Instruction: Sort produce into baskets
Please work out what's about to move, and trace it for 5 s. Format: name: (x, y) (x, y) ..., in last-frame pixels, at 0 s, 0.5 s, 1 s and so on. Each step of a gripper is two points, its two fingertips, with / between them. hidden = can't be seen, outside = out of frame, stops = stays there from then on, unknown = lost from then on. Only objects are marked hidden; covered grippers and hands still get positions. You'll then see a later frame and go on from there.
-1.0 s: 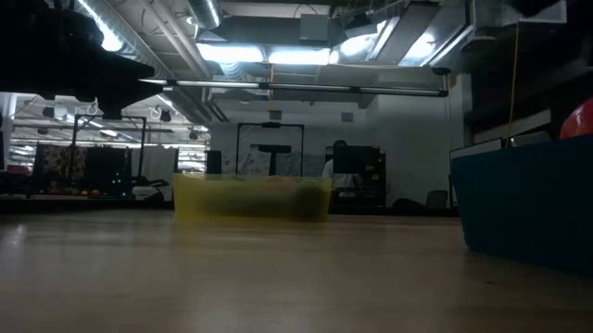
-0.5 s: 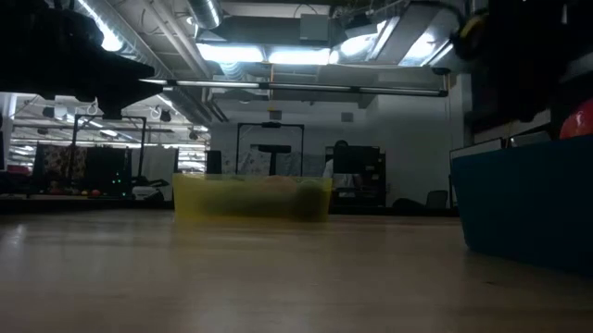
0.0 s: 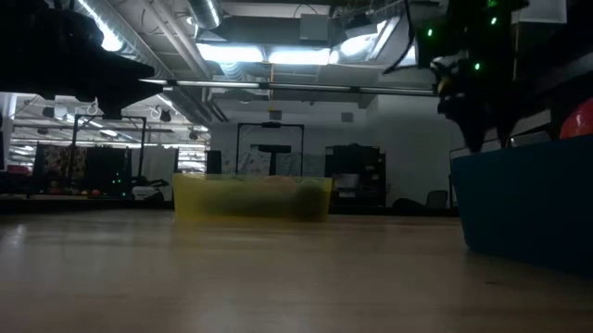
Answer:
orange fruit: hidden hidden hidden hidden hidden hidden (413, 112) (504, 34) hidden hidden hidden
robot's right gripper: (478, 150)/(507, 138) (492, 186)/(529, 174) (497, 206)/(540, 198) (505, 212)/(535, 208) (511, 212)/(532, 209) (478, 171)/(497, 176) (414, 100)/(425, 119) outside/(512, 22) outside outside outside

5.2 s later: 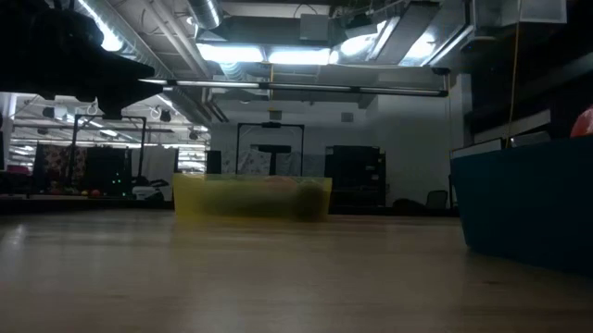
robot's right gripper: outside outside (405, 51)/(401, 84) (377, 85)/(376, 86) (399, 93)/(399, 93) (422, 87)/(422, 87) (457, 113)/(457, 113) (464, 103)/(464, 103) (466, 96)/(466, 96) stops

